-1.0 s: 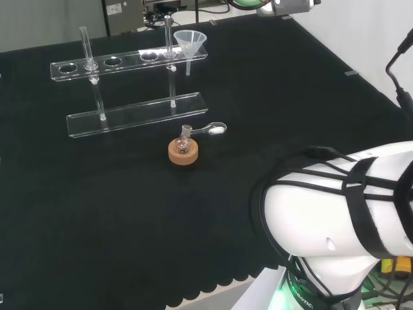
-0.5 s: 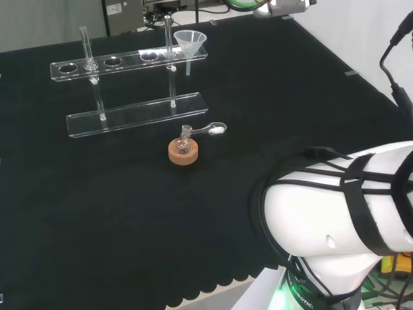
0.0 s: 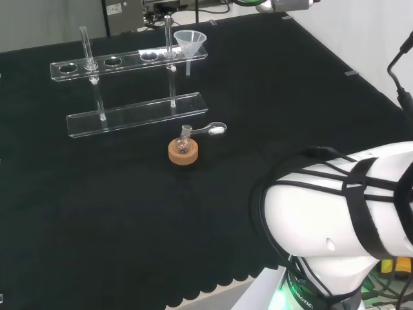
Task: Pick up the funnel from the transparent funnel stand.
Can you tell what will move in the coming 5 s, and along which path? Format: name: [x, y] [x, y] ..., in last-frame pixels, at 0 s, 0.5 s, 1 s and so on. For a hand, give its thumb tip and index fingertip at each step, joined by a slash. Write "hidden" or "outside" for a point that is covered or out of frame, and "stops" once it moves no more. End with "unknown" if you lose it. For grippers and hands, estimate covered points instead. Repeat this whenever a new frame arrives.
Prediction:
white robot hand: outside outside outside outside outside outside [188, 15]/[197, 1] [188, 24]/[195, 4] [187, 34]/[192, 10] [185, 42]/[189, 16] [184, 47]/[187, 21]

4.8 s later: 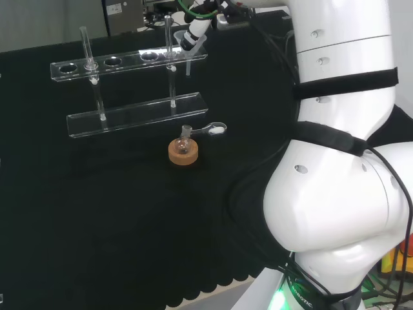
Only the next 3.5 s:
translucent plastic funnel: [190, 46] [190, 46] [190, 46] [190, 46] [189, 44] [188, 40] [187, 27] [188, 17]
white robot hand: [185, 46]/[188, 19] [184, 49]/[187, 22] [184, 51]/[186, 25] [185, 54]/[187, 30] [186, 54]/[190, 34] [187, 53]/[192, 35] [188, 41]/[192, 24] [190, 32]/[194, 14]

